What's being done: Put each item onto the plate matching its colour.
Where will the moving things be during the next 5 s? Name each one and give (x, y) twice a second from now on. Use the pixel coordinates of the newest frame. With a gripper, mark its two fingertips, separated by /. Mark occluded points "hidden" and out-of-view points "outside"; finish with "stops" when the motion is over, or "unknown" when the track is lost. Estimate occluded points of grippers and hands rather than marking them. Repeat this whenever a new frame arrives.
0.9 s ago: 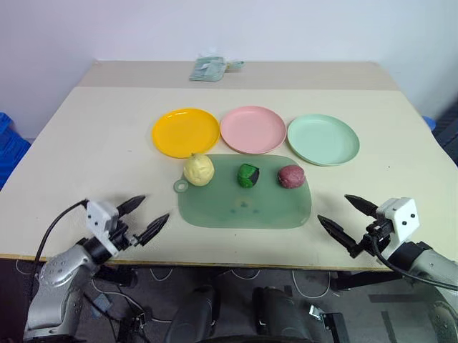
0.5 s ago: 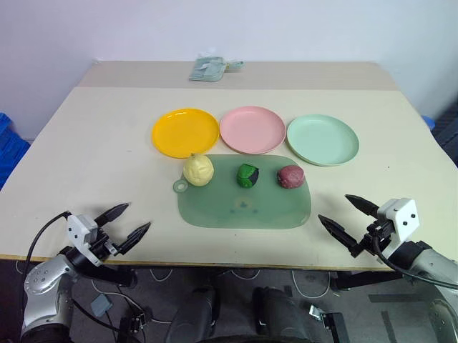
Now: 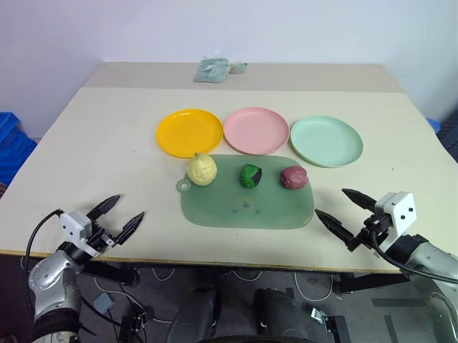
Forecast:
pale yellow pear-shaped fruit: (202, 169) (199, 170) (199, 170) (199, 170) (199, 170) (200, 170) (198, 166) (180, 139) (177, 121) hidden (170, 127)
dark red round fruit: (294, 177) (291, 177) (291, 177) (291, 177) (291, 177) (292, 177) (293, 177) (293, 177) (293, 177) (291, 177) (285, 175)
left gripper: (120, 194)/(145, 212) (131, 188)/(156, 204) (152, 147)/(182, 166) (155, 151)/(184, 166) (162, 154)/(190, 164) (171, 155)/(199, 164) (184, 156)/(203, 162) (168, 132)/(187, 135) (172, 114)/(190, 114) (206, 123)/(229, 136) (204, 152)/(221, 177)
right gripper: (341, 189)/(315, 209) (339, 189)/(312, 211) (334, 183)/(307, 206) (329, 175)/(301, 198) (308, 168)/(284, 200) (288, 163)/(264, 195) (289, 163)/(263, 194) (285, 148)/(258, 180) (290, 142)/(266, 171) (297, 157)/(273, 183) (280, 161)/(258, 186)

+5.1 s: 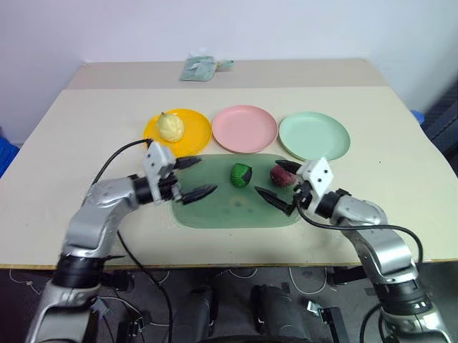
green round vegetable: (241, 175) (243, 175) (247, 155) (282, 96) (310, 118) (300, 126) (295, 134) stops
dark red round fruit: (283, 174) (288, 173) (287, 172) (287, 173) (284, 171) (285, 171) (287, 171) (289, 170) (270, 139) (248, 131) (248, 130)
left gripper: (202, 159)/(218, 186) (177, 182)/(190, 215) (176, 186)/(190, 220) (175, 178)/(192, 211) (176, 173)/(194, 205) (183, 170)/(201, 202) (187, 169)/(203, 201) (189, 175)/(203, 211) (189, 164)/(208, 199) (178, 142)/(204, 166) (172, 146)/(200, 169)
right gripper: (275, 161)/(254, 186) (247, 164)/(230, 188) (254, 149)/(240, 163) (291, 94)/(274, 102) (320, 114)/(304, 124) (318, 131)/(298, 142) (316, 149)/(293, 161) (303, 158)/(281, 168) (278, 131)/(256, 139) (260, 118)/(240, 130) (264, 108)/(243, 124)

